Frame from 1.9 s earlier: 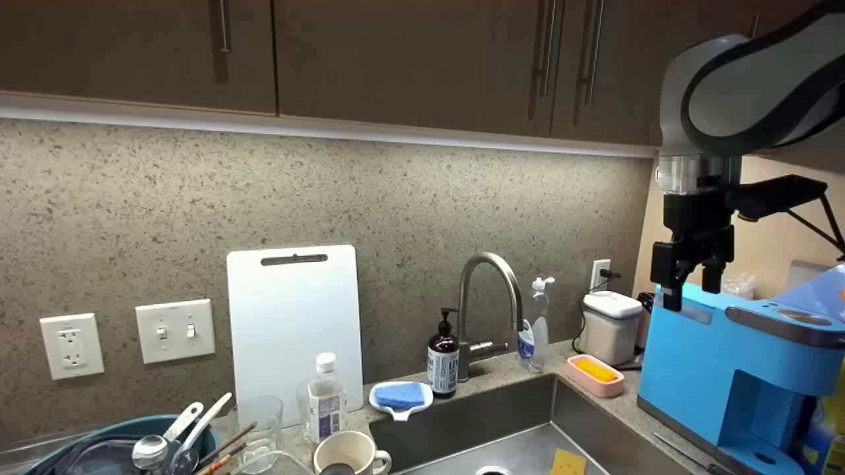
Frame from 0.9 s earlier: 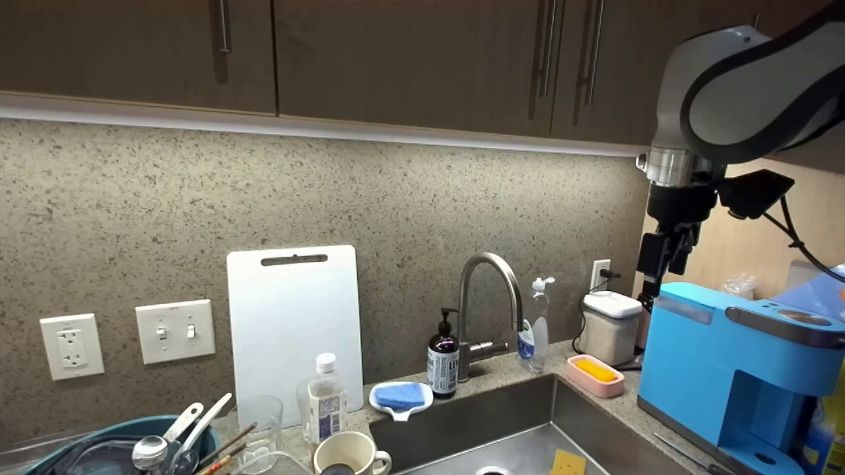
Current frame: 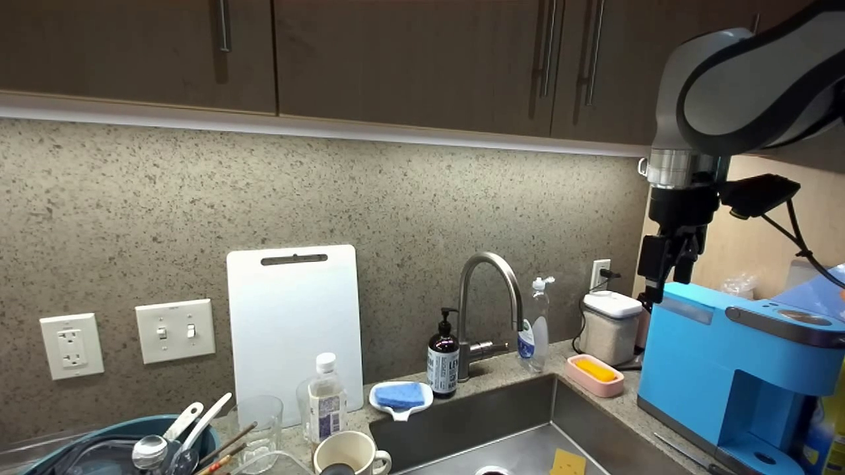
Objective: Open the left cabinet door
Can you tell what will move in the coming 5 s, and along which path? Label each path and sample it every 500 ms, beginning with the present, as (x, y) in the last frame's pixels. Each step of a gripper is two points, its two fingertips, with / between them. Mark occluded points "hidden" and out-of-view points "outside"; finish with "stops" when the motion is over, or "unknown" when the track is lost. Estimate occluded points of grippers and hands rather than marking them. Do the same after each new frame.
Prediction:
black robot gripper: (652, 302)/(681, 282) (653, 302)/(681, 281) (570, 338)/(590, 305) (544, 349)/(565, 315) (561, 400)/(577, 356) outside (435, 445)/(491, 393) (416, 353)/(483, 307) (411, 307)/(485, 268) (422, 195)/(501, 188) (470, 107)/(552, 119)

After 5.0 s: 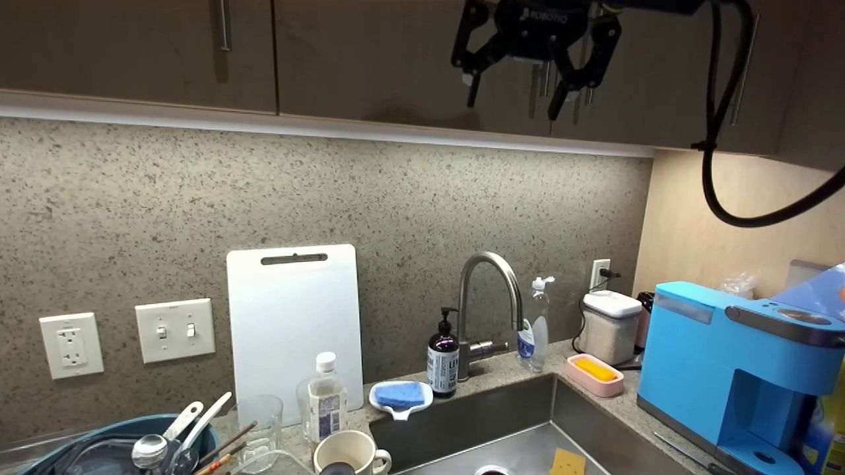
black robot gripper: (470, 107)/(552, 119) (485, 90)/(566, 107) (492, 75)/(570, 93) (496, 61)/(569, 79) (500, 46)/(568, 65) (503, 39)/(570, 57) (527, 18)/(590, 37) (520, 11)/(577, 39) (518, 10)/(565, 41) (524, 15)/(554, 36) (544, 24)/(556, 28)

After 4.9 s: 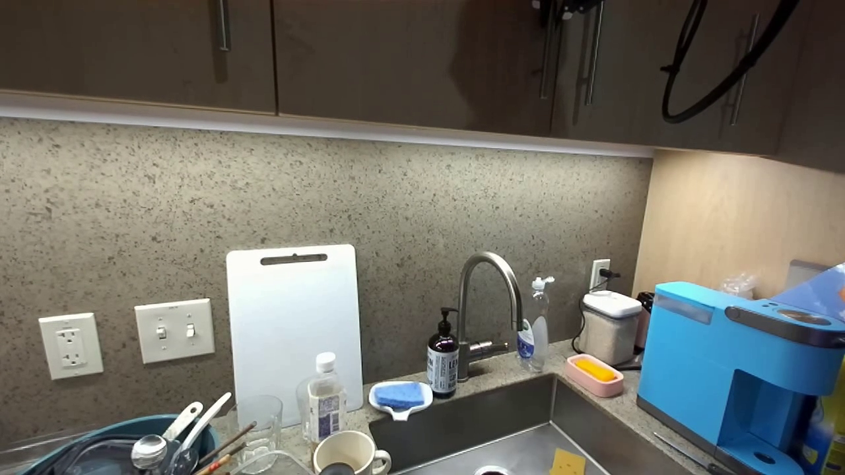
brown cabinet door with metal handle: (416, 62) (421, 62) (425, 62) (433, 62) (450, 60) (465, 59) (477, 58) (487, 56) (495, 52) stops
black robot gripper: (543, 25)/(554, 29) (554, 19)/(564, 23) (561, 15)/(573, 18) (566, 12)/(578, 15) outside outside outside outside outside outside outside

